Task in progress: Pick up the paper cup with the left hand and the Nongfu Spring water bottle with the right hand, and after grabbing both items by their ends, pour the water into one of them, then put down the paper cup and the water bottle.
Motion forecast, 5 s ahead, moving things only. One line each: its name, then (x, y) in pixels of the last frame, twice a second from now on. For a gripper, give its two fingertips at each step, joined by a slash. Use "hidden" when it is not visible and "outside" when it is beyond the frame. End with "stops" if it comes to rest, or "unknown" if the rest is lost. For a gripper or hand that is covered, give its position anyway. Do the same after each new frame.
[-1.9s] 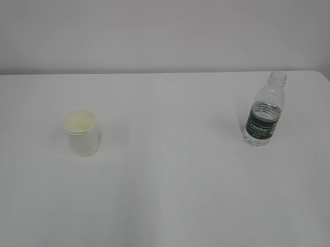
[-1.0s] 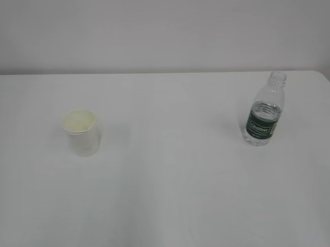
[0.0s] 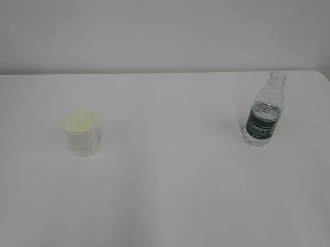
robot's left gripper: outside outside outside outside outside outside outside outside outside outside/(0, 78) (2, 115)/(23, 117)
robot's right gripper: outside outside outside outside outside outside outside outside outside outside (307, 110)/outside

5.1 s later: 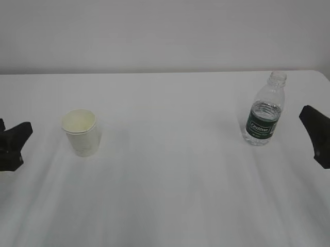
robot's left gripper: (9, 124)/(30, 127) (21, 142)/(46, 146) (30, 156)/(55, 162) (33, 157)/(58, 164) (38, 158)/(62, 167) (41, 159)/(65, 169) (42, 160)/(65, 169) (42, 158)/(66, 167) (43, 158)/(66, 168) (44, 161)/(67, 171) (46, 158)/(68, 167)
robot's right gripper: (302, 113)/outside (286, 149)/(317, 144) (277, 145)/(308, 141) (263, 143)/(292, 139) (252, 137)/(279, 133) (248, 130)/(274, 127) (247, 120)/(273, 117) (246, 118)/(271, 114) (243, 127)/(267, 124) (242, 122)/(266, 119) (245, 122)/(263, 119)

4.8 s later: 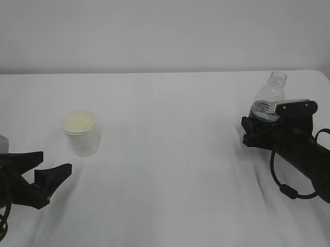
clear water bottle with green label: (265, 111) (265, 110) (267, 105) (274, 106) (279, 110) (284, 114) stops
robot's left gripper: (46, 157)/(68, 167) (46, 158)/(68, 167) (46, 158)/(68, 167) (46, 158)/(69, 168) (46, 158)/(69, 168) (45, 143)/(72, 153) (57, 141)/(82, 149) (63, 143)/(88, 152) (73, 128)/(96, 137) (78, 129)/(100, 138) (80, 128)/(99, 135)
robot's right gripper: (244, 122)/(264, 119) (246, 122)/(262, 119) (248, 116)/(265, 113) (254, 117)/(272, 113) (262, 125)/(280, 120) (261, 130)/(280, 125) stops

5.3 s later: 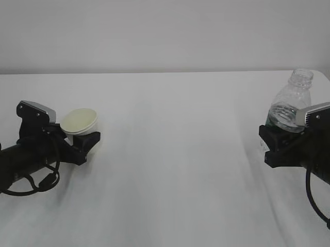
white paper cup: (81, 131) (85, 130) (88, 130) (104, 132) (124, 133) (145, 133) (168, 134) (183, 142) (191, 155) (205, 170) (216, 177)
clear water bottle with green label: (284, 114) (284, 114) (284, 114) (284, 114) (284, 114) (284, 114) (284, 114) (284, 121) (286, 129) (298, 126) (307, 116)
robot's left gripper: (82, 128)/(99, 136) (84, 129)/(101, 137) (88, 125)/(105, 134) (109, 127)/(124, 139) (126, 130)/(140, 142) (149, 127)/(160, 141) (177, 128)/(186, 145) (190, 136)/(198, 155) (199, 152)/(206, 173) (211, 165)/(218, 188) (223, 172)/(232, 196)
robot's right gripper: (261, 130)/(280, 124) (261, 130)/(280, 124) (261, 130)/(280, 124) (261, 130)/(280, 124) (261, 130)/(280, 124) (261, 130)/(280, 124) (261, 130)/(280, 124) (261, 132)/(280, 126) (262, 140)/(280, 133) (272, 140)/(291, 132) (278, 131)/(299, 124)

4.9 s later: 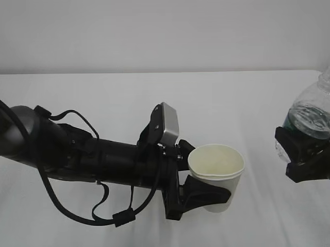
white paper cup: (216, 177) (216, 175) (216, 174) (216, 172) (220, 152) (227, 153) (234, 161) (237, 164) stops
clear water bottle with green label: (307, 118) (306, 110) (304, 103) (303, 95) (302, 96) (299, 98) (294, 100) (291, 103) (289, 104) (286, 106) (286, 107)
robot's left gripper: (220, 171)/(228, 195) (225, 171)/(233, 196) (225, 171)/(233, 196) (218, 167)/(228, 189) (223, 143)/(235, 163) (221, 142)/(233, 162) (232, 154)/(245, 177) (237, 158)/(249, 182) stops
robot's right gripper: (278, 132)/(298, 125) (280, 129)/(301, 122) (280, 116)/(301, 110) (275, 113)/(296, 108) (275, 118)/(295, 112) (275, 115)/(295, 109) (272, 118)/(291, 108) (273, 120)/(290, 106) (274, 119)/(289, 101) (276, 119)/(288, 99) (281, 118)/(292, 97)

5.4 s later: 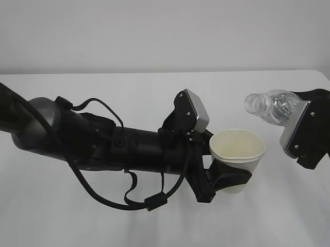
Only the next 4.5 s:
clear water bottle with green label: (286, 108) (286, 107) (285, 106) (285, 103) (285, 101) (286, 96) (287, 93) stops
robot's right gripper: (282, 117)/(292, 95) (283, 111)/(292, 89) (284, 107)/(291, 85) (285, 103)/(292, 81) (285, 99)/(292, 78) (285, 95)/(293, 73) (287, 91)/(294, 69) stops

